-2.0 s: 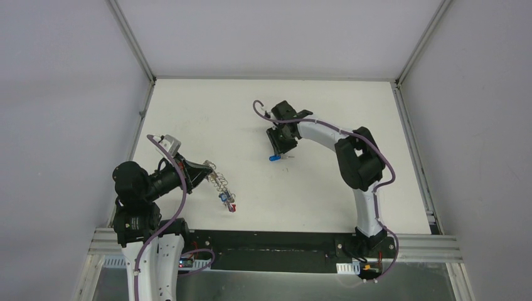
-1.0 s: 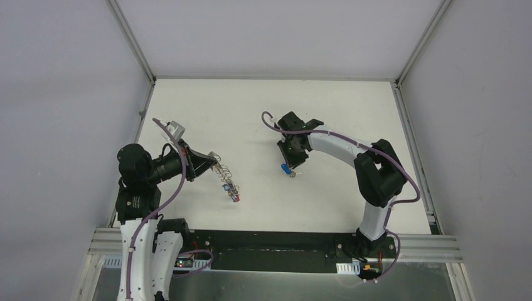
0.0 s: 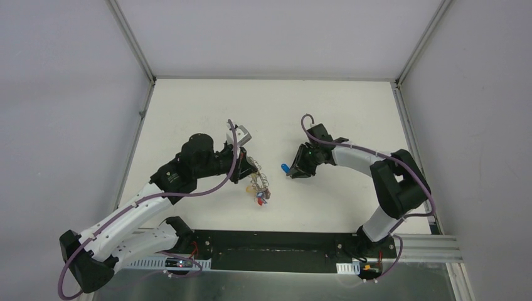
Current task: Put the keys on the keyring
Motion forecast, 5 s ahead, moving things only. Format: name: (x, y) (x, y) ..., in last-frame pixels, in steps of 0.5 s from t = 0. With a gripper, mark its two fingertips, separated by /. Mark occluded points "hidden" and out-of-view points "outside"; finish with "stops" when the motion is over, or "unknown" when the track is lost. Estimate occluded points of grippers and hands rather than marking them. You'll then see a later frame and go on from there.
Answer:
robot's right gripper: (288, 173)/(292, 176) (287, 171)/(290, 173) (290, 166)/(292, 167) (291, 166)/(292, 167) (292, 167)/(295, 168) (285, 158)/(291, 158) (284, 163)/(289, 163) (286, 166)/(291, 166) (290, 167)/(296, 166) (294, 166)/(299, 167) (295, 168)/(300, 171)

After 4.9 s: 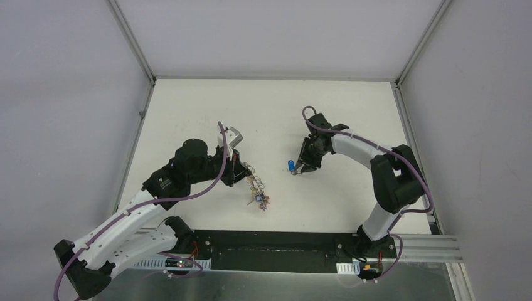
robot's right gripper: (296, 168)/(301, 171) (293, 169)/(297, 171) (290, 166)/(294, 168) (288, 166)/(292, 169) (286, 166)/(290, 169) (286, 168)/(290, 171) (286, 168)/(289, 171) (285, 168)/(289, 170) (286, 162)/(286, 163) (283, 163)/(289, 164) (287, 166)/(290, 165)

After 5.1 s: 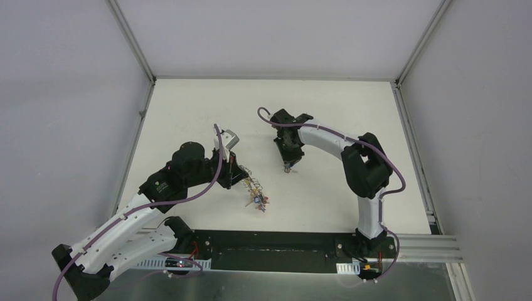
large metal keyring with small rings and tagged keys: (253, 186) (252, 187) (252, 188) (252, 188) (252, 188) (252, 188) (254, 188) (263, 186) (273, 184) (277, 185) (274, 179)
key with blue tag: (288, 166) (289, 165) (289, 165) (289, 165) (289, 165) (289, 165) (298, 156) (305, 159) (307, 169) (299, 175) (298, 176)
robot's left gripper: (249, 172)/(249, 173) (249, 173)/(249, 173) (249, 174)/(249, 174) (249, 174)/(249, 174) (248, 174)/(249, 174) (248, 174)/(249, 174) (250, 174)/(250, 174) (261, 172)/(261, 172) (275, 174)/(275, 174) (277, 172)/(277, 172) (274, 167)/(274, 167)
robot's right gripper: (288, 166)/(291, 165) (288, 166)/(288, 166) (281, 168)/(286, 166) (280, 161)/(285, 159) (282, 164)/(284, 162) (284, 163)/(284, 163) (292, 153)/(292, 153) (309, 160)/(309, 160) (305, 164)/(305, 164) (298, 172)/(298, 172) (298, 172)/(298, 172)

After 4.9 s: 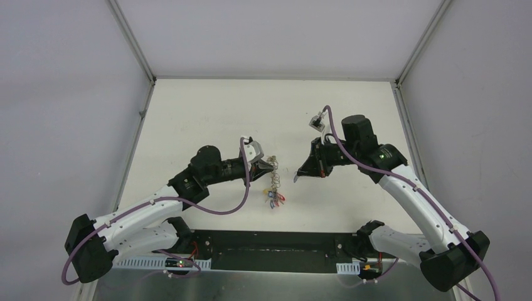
large metal keyring with small rings and tagged keys: (274, 179) (273, 183) (273, 188) (274, 195) stops
key with blue tag: (298, 176) (297, 177) (293, 183) (285, 186) (280, 187) (280, 187) (280, 193) stops
robot's left gripper: (275, 167)/(275, 167) (272, 169)/(272, 169) (272, 176)/(272, 176) (275, 184)/(275, 184) (276, 187)/(276, 187) (276, 186)/(276, 186) (276, 187)/(276, 187) (276, 188)/(276, 188) (276, 186)/(276, 186) stops
robot's right gripper: (298, 172)/(298, 172) (298, 173)/(298, 173) (296, 179)/(296, 179) (284, 185)/(284, 185) (279, 188)/(279, 188) (280, 185)/(280, 185) (281, 187)/(281, 187) (284, 187)/(290, 177) (281, 189)/(284, 179) (279, 187)/(280, 179) (278, 191)/(279, 184)

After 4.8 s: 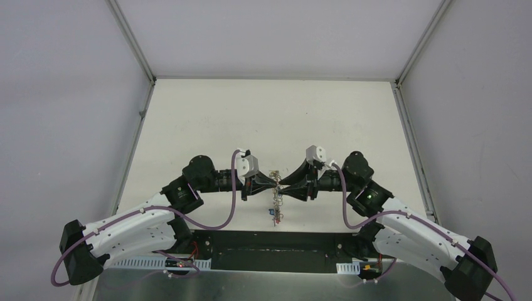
large metal keyring with small rings and tagged keys: (277, 196) (277, 196) (276, 198) (284, 201) (291, 205) (296, 209) (297, 210) (298, 210) (297, 209) (296, 207) (288, 200)
key with blue tag: (279, 194) (279, 193) (278, 194) (286, 197) (293, 200) (298, 204) (299, 205) (300, 205) (299, 204) (299, 203) (290, 197)
robot's left gripper: (277, 183)/(277, 183) (277, 183)/(277, 183) (277, 184)/(277, 184) (272, 182)/(273, 191) (280, 190)/(280, 200) (297, 193)/(297, 200) (301, 197)/(301, 197) (300, 199)/(300, 201) (301, 196)/(301, 198) (301, 195)/(301, 195) (285, 186)/(285, 186)
robot's right gripper: (278, 190)/(278, 183) (278, 190)/(279, 185) (277, 188)/(277, 188) (284, 190)/(284, 190) (296, 195)/(296, 195) (302, 199)/(302, 199) (302, 200)/(302, 200) (303, 199)/(303, 199) (303, 198)/(303, 198) (302, 197)/(302, 197) (298, 193)/(302, 180)

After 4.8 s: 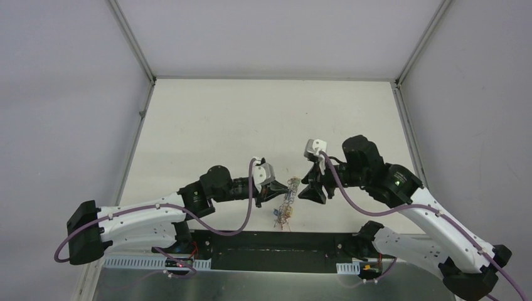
robot's left gripper: (289, 188)/(289, 189) (283, 185)/(283, 185) (284, 185)/(284, 185) (285, 186)/(285, 186) (285, 188)/(285, 188) (286, 187)/(286, 188) (286, 188)/(286, 188) (286, 188)/(286, 188) (286, 187)/(286, 187) (277, 178)/(280, 191) (283, 183)/(285, 195)
robot's right gripper: (299, 195)/(302, 182) (292, 188)/(293, 177) (289, 191)/(289, 183) (289, 187)/(289, 187) (291, 189)/(291, 189) (294, 199)/(295, 185) (290, 197)/(290, 184) (288, 191)/(288, 182) (287, 189)/(286, 185) (290, 192)/(290, 192) (298, 197)/(298, 197)

